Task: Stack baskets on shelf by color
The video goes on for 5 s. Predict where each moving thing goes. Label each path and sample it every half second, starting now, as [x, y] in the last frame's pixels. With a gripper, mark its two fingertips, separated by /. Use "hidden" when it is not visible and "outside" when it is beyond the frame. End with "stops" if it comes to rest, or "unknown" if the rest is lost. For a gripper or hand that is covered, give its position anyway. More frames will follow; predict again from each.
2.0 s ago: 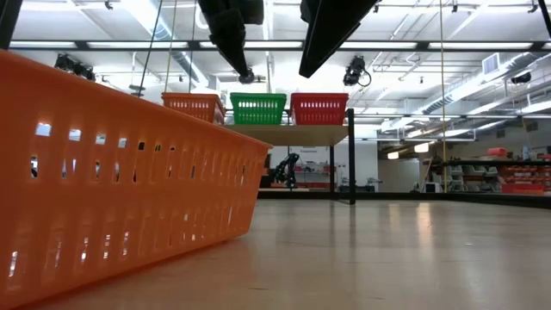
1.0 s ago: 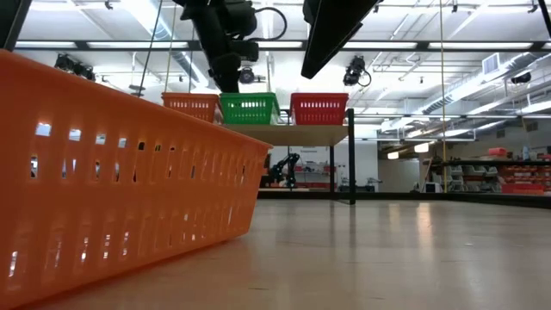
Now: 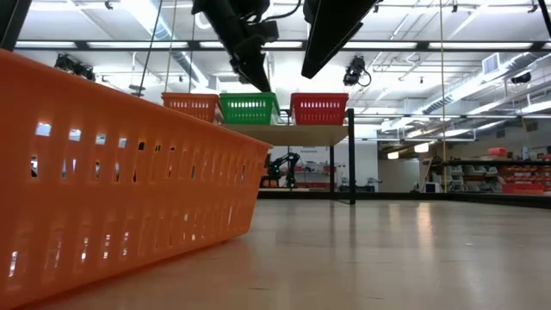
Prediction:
orange plastic basket: [121, 177] [121, 177] [121, 177] [121, 177] [121, 177] [121, 177] [121, 177] [121, 177] [123, 177] [164, 155] [232, 177]
robot's left gripper: [267, 93]/[268, 92] [270, 103]/[271, 103] [269, 99]/[270, 99] [247, 48]/[247, 48] [222, 50]/[222, 49] outside outside outside outside outside outside
robot's right gripper: [314, 62]/[308, 77] [315, 62]/[309, 77] [320, 66]/[313, 80] [336, 77]/[330, 87] [389, 87]/[381, 91] [410, 62]/[399, 77] [316, 103]/[319, 118] [234, 132]/[247, 144] [224, 145]/[238, 154] [241, 176]/[251, 173] [245, 179]/[255, 173]

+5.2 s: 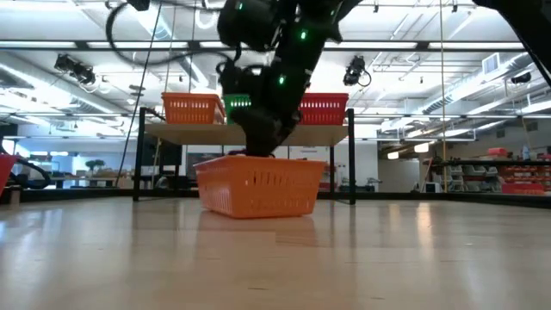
orange plastic basket: [260, 186] [260, 186] [260, 186] [275, 161] [226, 52] [213, 31] [204, 26] [202, 45] [200, 63] [203, 72] [195, 105]
robot's right gripper: [248, 169]/[257, 163] [286, 128]/[282, 129] [315, 179]/[306, 172] [299, 192]/[299, 191] [245, 76]/[245, 76] [223, 27]/[223, 27] [211, 35]/[211, 35] [205, 56]/[205, 56] [202, 72]/[202, 72] [204, 75]/[206, 75] [205, 74]/[209, 72]

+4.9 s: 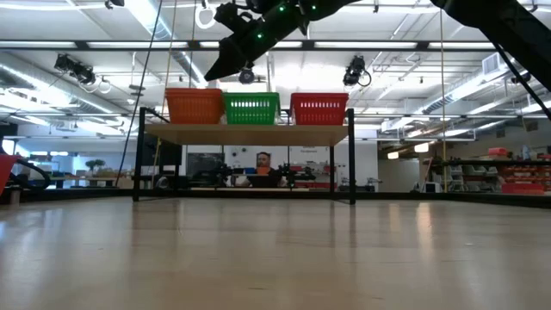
green plastic basket: hidden hidden hidden hidden hidden hidden hidden hidden [496, 178] [382, 126] [284, 41]
robot's right gripper: [205, 76]/[208, 75] [228, 71]/[230, 72] [329, 80]/[328, 87] [455, 2]/[442, 24] outside outside outside outside outside [354, 122]/[354, 122] [267, 26]/[267, 26]

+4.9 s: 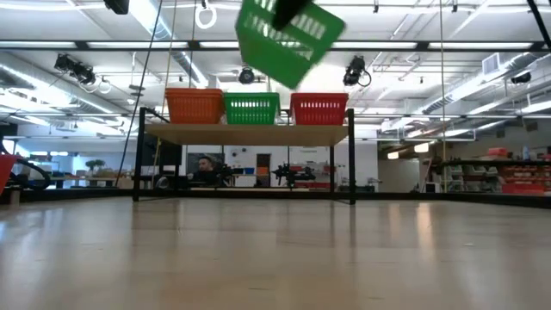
green plastic basket: [286, 39] [276, 49] [266, 59] [257, 70] [259, 74] [256, 104] stops
red plastic basket: [5, 172] [5, 172] [5, 172] [5, 172] [5, 172] [5, 172] [5, 172] [5, 172] [5, 172] [5, 172] [31, 183]
robot's left gripper: outside outside outside outside outside outside outside [126, 42]/[120, 37] outside outside [2, 217]/outside
robot's right gripper: [279, 33]/[279, 33] [250, 46]/[250, 46] [245, 60]/[245, 60] [250, 73]/[250, 73] [250, 74]/[251, 74] [249, 73]/[251, 72] [255, 62]/[258, 68] [305, 129]/[303, 132] [333, 161]/[326, 161] [343, 160]/[333, 160] [398, 160]/[384, 160]

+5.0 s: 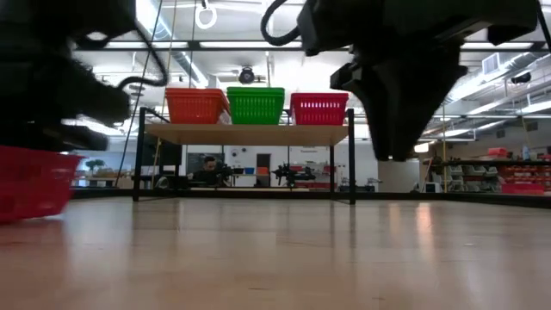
red plastic basket: [31, 183] [99, 183] [244, 187] [387, 188] [390, 189] [390, 189] [391, 189] [391, 189] [394, 181] [398, 117] [372, 43]
robot's left gripper: [2, 217]/outside [178, 184]/[174, 183] [307, 191]/[307, 191] [358, 124]/[359, 124] [223, 155]/[222, 155] [151, 203]/[150, 203] [177, 132]/[176, 132] [213, 60]/[213, 59] [233, 21]/[232, 20] outside [258, 2]/[258, 1]
robot's right gripper: [398, 160]/[384, 160] [469, 155]/[448, 154] [458, 115]/[439, 117] [476, 100]/[456, 106] [407, 104]/[398, 103] [342, 116]/[341, 120] [320, 133]/[333, 143] [345, 193]/[354, 191] [388, 207]/[388, 207] [389, 133]/[389, 133] [378, 40]/[378, 40]

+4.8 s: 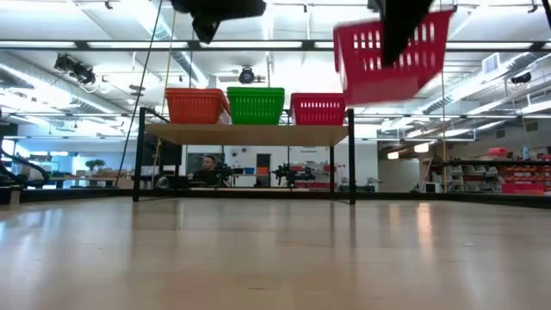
red plastic basket: [392, 57] [343, 22] [332, 45] [320, 67] [315, 77] [316, 81] [318, 90] [319, 105] stops
robot's left gripper: [261, 7]/[261, 5] [249, 21]/[249, 19] [244, 34]/[243, 33] [248, 23]/[248, 22] [243, 10]/[243, 9] stops
robot's right gripper: [389, 69]/[389, 69] [340, 28]/[340, 28] [327, 63]/[327, 63] [310, 75]/[310, 75] [313, 81]/[313, 81] [314, 82]/[314, 82] [315, 83]/[315, 84] [315, 95]/[315, 96] [317, 98]/[316, 98] [323, 96]/[322, 98] [322, 93]/[321, 94]

